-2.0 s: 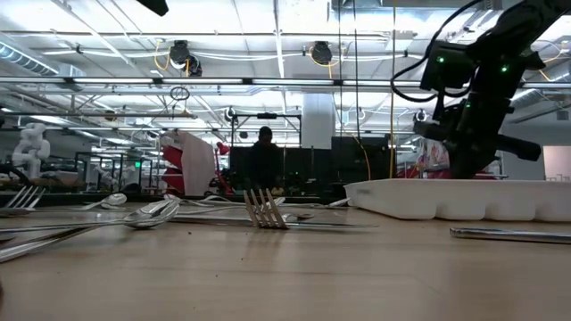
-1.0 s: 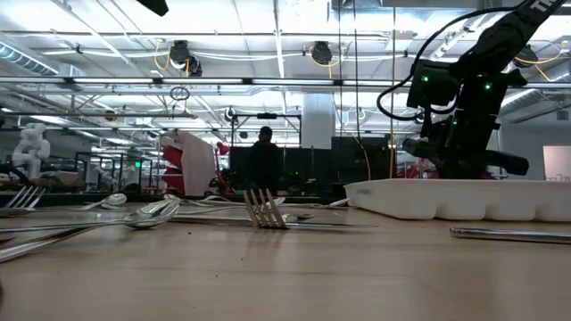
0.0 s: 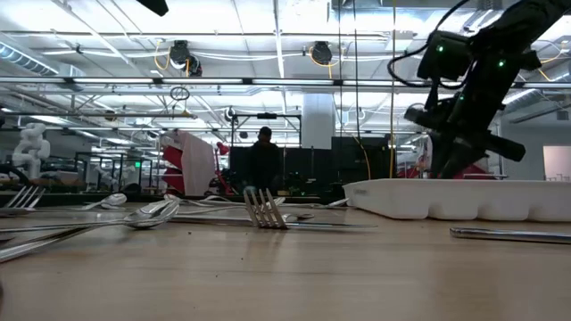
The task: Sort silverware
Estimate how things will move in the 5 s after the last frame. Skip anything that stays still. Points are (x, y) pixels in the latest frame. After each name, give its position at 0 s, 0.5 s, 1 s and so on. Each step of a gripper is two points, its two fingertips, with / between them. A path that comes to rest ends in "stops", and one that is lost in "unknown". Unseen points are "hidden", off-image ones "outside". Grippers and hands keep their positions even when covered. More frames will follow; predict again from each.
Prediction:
robot's left gripper: (165, 17)/(168, 14) (165, 17)/(168, 14) (165, 17)/(167, 14) (164, 17)/(166, 15) (164, 17)/(167, 14) (164, 17)/(167, 14) (183, 46)/(188, 46) (225, 117)/(226, 116) (218, 161)/(217, 160) (218, 185)/(215, 185) (215, 198)/(212, 199)
robot's right gripper: (431, 179)/(439, 182) (387, 76)/(392, 82) (339, 10)/(343, 14) (286, 31)/(290, 33) (251, 102)/(254, 102) (237, 137)/(241, 136) (256, 143)/(259, 143) (323, 74)/(322, 76) (370, 27)/(369, 31) (381, 19)/(380, 24) (380, 19)/(380, 24)

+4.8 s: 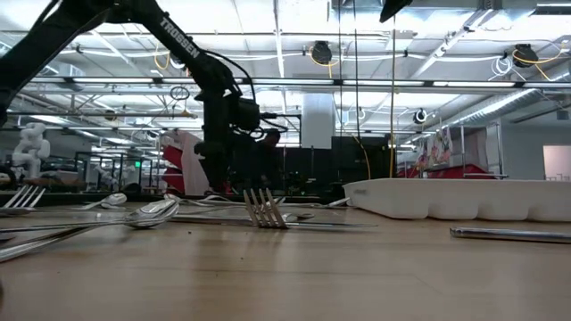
silver fork: (211, 202) (211, 202) (211, 202) (225, 174) (239, 147) (273, 134) (320, 130) (367, 126) (378, 143) (381, 166) hidden
robot's left gripper: (218, 192)/(215, 193) (207, 206)/(204, 207) (204, 209)/(204, 209) (201, 198)/(201, 198) (226, 165)/(225, 165) (288, 105)/(287, 106) (340, 93)/(338, 95) (378, 123)/(376, 125) (367, 149)/(364, 151) (386, 170)/(383, 172) (386, 188)/(383, 190)
robot's right gripper: (380, 19)/(380, 24) (380, 19)/(380, 24) (380, 18)/(380, 24) (380, 18)/(380, 24) (383, 14)/(383, 20) outside outside outside outside stops

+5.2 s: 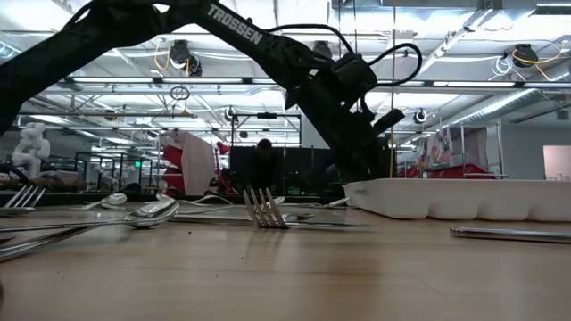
robot's left gripper: (387, 192)/(384, 195) (390, 190)/(381, 197) (390, 107)/(385, 114) (239, 78)/(239, 76) (163, 76)/(162, 71) (109, 135)/(109, 133) (45, 139)/(33, 137) (28, 163)/(8, 158) (42, 182)/(15, 181) (50, 199)/(27, 203) (59, 218)/(36, 219)

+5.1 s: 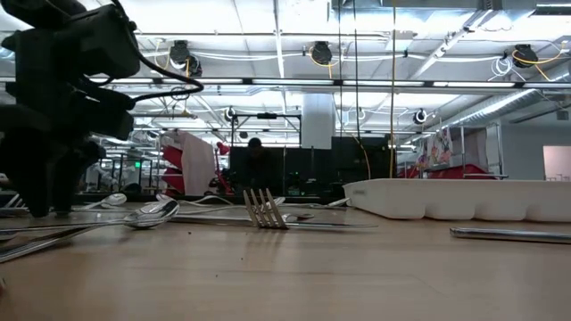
silver table knife: (46, 211) (48, 211) (51, 211) (68, 195) (99, 161) (179, 86) (258, 21) (277, 4) hidden (342, 36) (357, 92)
silver fork: (8, 207) (9, 207) (10, 208) (17, 209) (23, 210) stops
robot's left gripper: (59, 219)/(36, 220) (53, 222)/(39, 222) (42, 223)/(42, 223) (84, 207)/(84, 207) (113, 166)/(113, 166) (220, 71)/(220, 71) (281, 1)/(281, 1) outside outside (340, 35)/(340, 35) (356, 92)/(356, 92)

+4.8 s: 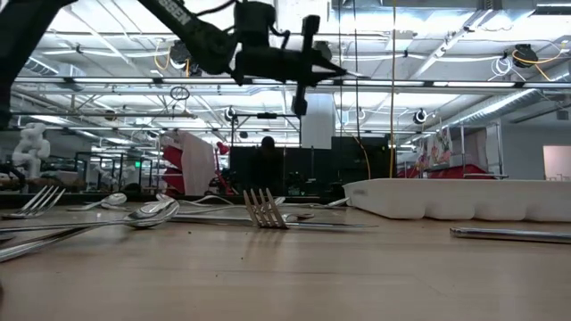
silver table knife: (348, 74) (368, 118) (376, 160) (367, 176) hidden hidden hidden hidden hidden hidden hidden
robot's left gripper: (349, 72)/(349, 72) (368, 118)/(368, 118) (376, 155)/(376, 155) (370, 176)/(370, 176) (368, 181)/(368, 181) (374, 184)/(374, 184) (372, 187)/(374, 185) (374, 185)/(376, 182) (381, 173)/(382, 170) (392, 116)/(392, 109) (346, 18)/(346, 11)

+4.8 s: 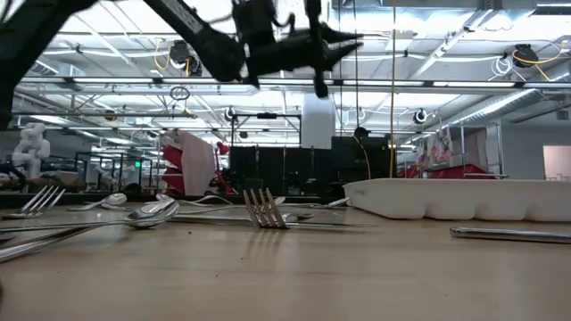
silver table knife: (270, 223) (270, 223) (270, 223) (270, 223) (270, 223) (270, 223) (270, 223) (270, 223) (272, 224) (278, 218) (286, 195)
robot's left gripper: (365, 40)/(365, 34) outside outside outside outside outside stops
robot's right gripper: outside outside (321, 13)/(312, 27) (266, 105)/(268, 114) (296, 112)/(279, 117) (281, 168)/(293, 173) (292, 189)/(303, 190) (299, 258)/(310, 245) (313, 264)/(315, 263) (310, 228)/(310, 228) (323, 189)/(323, 189)

